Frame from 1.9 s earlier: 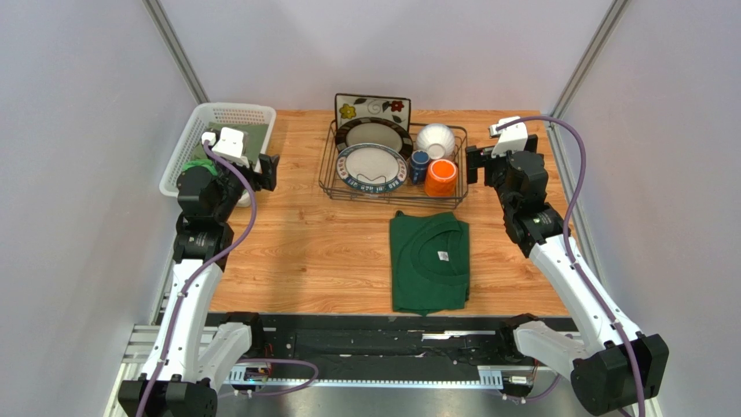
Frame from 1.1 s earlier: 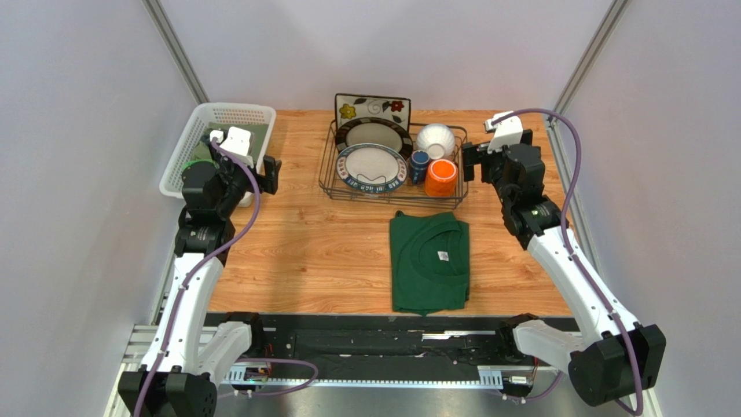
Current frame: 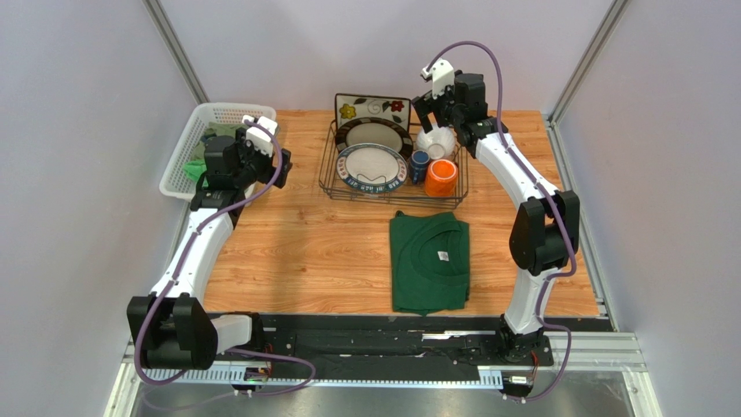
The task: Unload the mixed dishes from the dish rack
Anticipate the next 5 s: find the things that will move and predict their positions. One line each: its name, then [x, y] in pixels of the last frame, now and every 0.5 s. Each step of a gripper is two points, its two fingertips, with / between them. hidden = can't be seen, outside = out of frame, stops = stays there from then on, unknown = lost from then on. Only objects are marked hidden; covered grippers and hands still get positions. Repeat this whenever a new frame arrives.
robot's left gripper: [264, 150]/[291, 163] [269, 143]/[294, 157] [271, 137]/[296, 152] [274, 130]/[297, 146] [278, 128]/[301, 145] [281, 128]/[303, 146] [282, 125]/[304, 144] [285, 131]/[306, 151] stops
robot's right gripper: [422, 115]/[449, 98] [410, 108]/[433, 89] [399, 116]/[418, 95] [395, 118]/[411, 98] [393, 120]/[403, 104] [390, 117]/[395, 109] [390, 117]/[394, 109] [390, 115]/[394, 107] [390, 109]/[393, 104] [393, 101]/[395, 98] [394, 98]/[396, 95]

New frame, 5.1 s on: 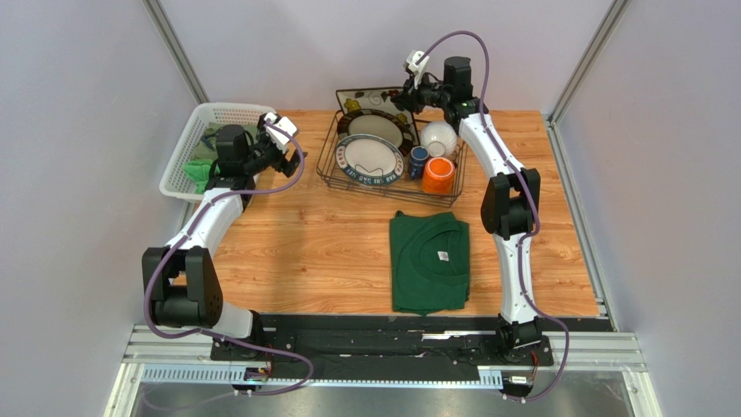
square floral plate: [377, 116] [384, 112] [391, 104] [394, 102] [400, 93] [406, 80] [411, 69] [418, 73] [420, 90] [407, 132] [389, 175]
robot's left gripper: [286, 131]/[306, 153] [286, 131]/[306, 153] [286, 133]/[306, 154] [287, 131]/[307, 153] [286, 130]/[306, 152] [286, 130]/[306, 152] [285, 132]/[307, 153] [285, 129]/[307, 151] [294, 119]/[315, 148] [313, 116]/[325, 158] [334, 134]/[340, 174]
robot's right gripper: [394, 97]/[396, 94] [396, 90]/[398, 88] [399, 80]/[401, 78] [401, 77]/[402, 75] [404, 69]/[406, 67] [410, 55]/[412, 53] [419, 43]/[421, 40] [427, 45]/[429, 42] [430, 60]/[432, 57] [405, 106]/[407, 103] [382, 149]/[383, 146]

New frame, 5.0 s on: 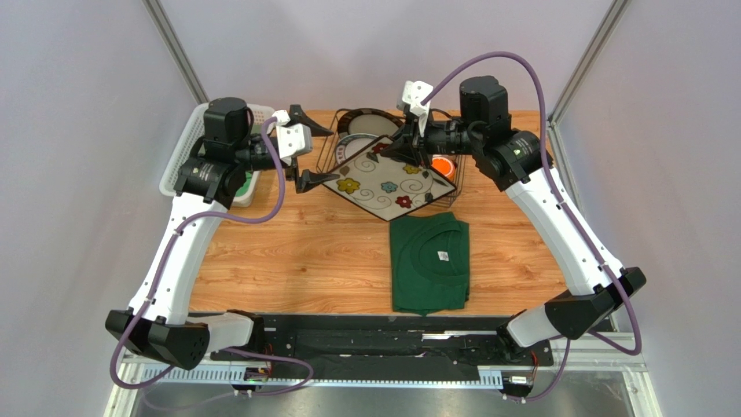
square floral plate: [388, 178] [390, 183] [388, 184] [383, 190] [370, 204] [353, 205] [350, 219] [339, 230] [339, 239] [341, 248] [341, 248]
robot's left gripper: [335, 135]/[341, 175] [360, 159]/[362, 190] [366, 163]/[368, 185] [373, 178]/[373, 182] [357, 195]/[358, 199] [339, 204]/[341, 205] [335, 217]/[337, 218] [324, 230]/[325, 230] [323, 239]/[325, 239] [327, 248]/[329, 246] [327, 248]/[330, 245]
robot's right gripper: [382, 150]/[383, 147] [379, 159]/[380, 155] [379, 160]/[379, 156] [378, 160]/[379, 157] [382, 163]/[390, 129] [398, 146]/[412, 116] [412, 135]/[437, 105] [422, 139]/[451, 114] [422, 147]/[450, 123] [421, 157]/[447, 131] [418, 158]/[444, 132]

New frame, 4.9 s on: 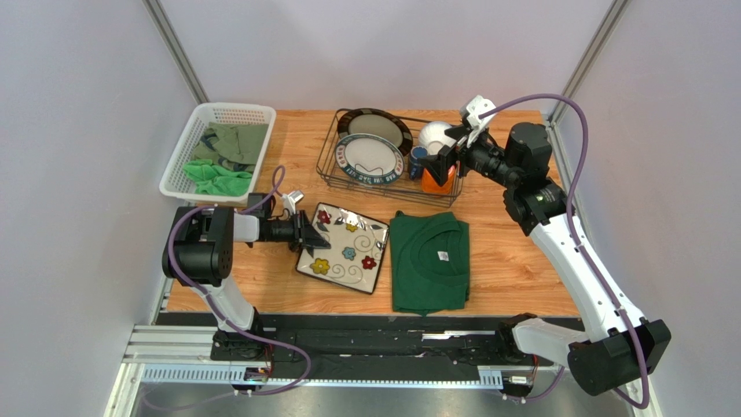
robot's left gripper: [328, 247]/[330, 245] [323, 246]/[330, 241] [315, 243]/[328, 237] [311, 248]/[330, 241] [297, 249]/[321, 242] [290, 206]/[315, 208] [300, 185]/[321, 195] [302, 178]/[322, 191] stops
robot's right gripper: [419, 158]/[444, 132] [417, 159]/[442, 132] [418, 158]/[443, 132] [420, 159]/[446, 133] [420, 161]/[446, 134] [418, 146]/[445, 123] [414, 113]/[438, 92] [404, 123]/[423, 102] [399, 130]/[415, 111] [390, 129]/[405, 110] [387, 128]/[396, 115]

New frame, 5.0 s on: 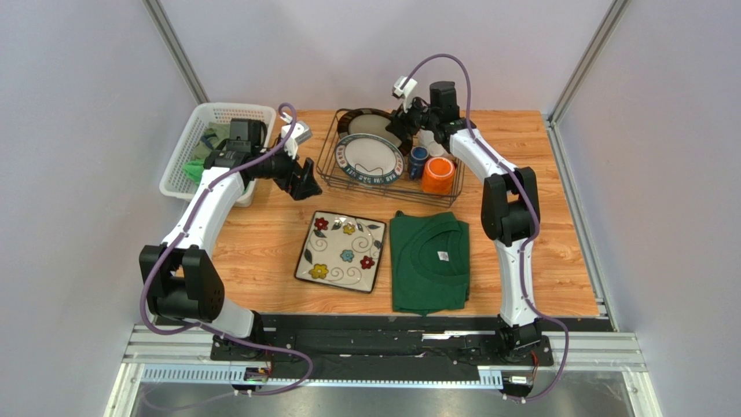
round dark-rimmed plate: [374, 132] [374, 132] [375, 132] [379, 133] [381, 134] [382, 133] [375, 126] [373, 120] [379, 101] [391, 105] [385, 154]
robot's left gripper: [306, 173]/[322, 191] [306, 173]/[322, 191] [305, 172]/[322, 190] [303, 171]/[320, 190] [303, 174]/[319, 194] [303, 175]/[319, 195] [304, 175]/[320, 195] [304, 174]/[320, 194] [304, 172]/[321, 192] [298, 147]/[317, 175] [310, 141]/[326, 174]
robot's right gripper: [387, 128]/[396, 115] [387, 128]/[390, 124] [387, 128]/[390, 124] [390, 127]/[392, 124] [392, 127]/[395, 124] [393, 125]/[396, 121] [386, 114]/[388, 110] [383, 113]/[385, 110] [388, 92]/[391, 88] [403, 87]/[406, 83] [401, 146]/[403, 141]

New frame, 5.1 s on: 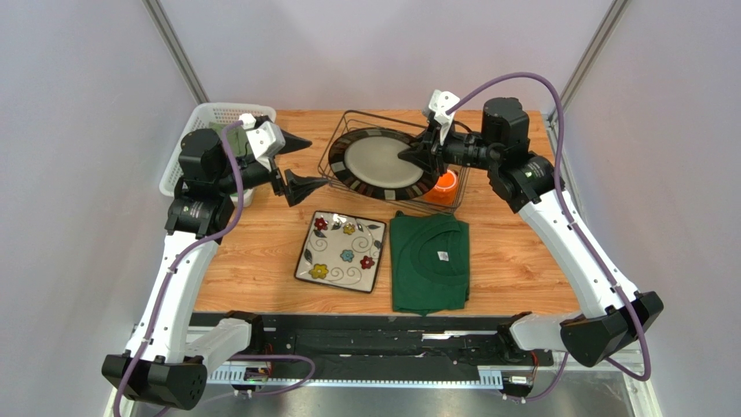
round dark-rimmed plate: [383, 163] [371, 185] [365, 197] [361, 199] [359, 201] [350, 210] [341, 221] [341, 231] [343, 238] stops
robot's left gripper: [313, 144]/[329, 178] [324, 148]/[337, 183] [337, 160]/[345, 192] [343, 183]/[345, 196] [342, 189]/[342, 190] [323, 198]/[323, 200] [323, 214]/[324, 215] [326, 226]/[327, 226] [328, 233]/[329, 233] stops
robot's right gripper: [399, 153]/[401, 148] [384, 175]/[385, 170] [377, 185]/[378, 181] [374, 188]/[375, 183] [374, 188]/[375, 184] [377, 187]/[385, 161] [378, 190]/[387, 165] [379, 195]/[388, 169] [380, 197]/[388, 172] stops

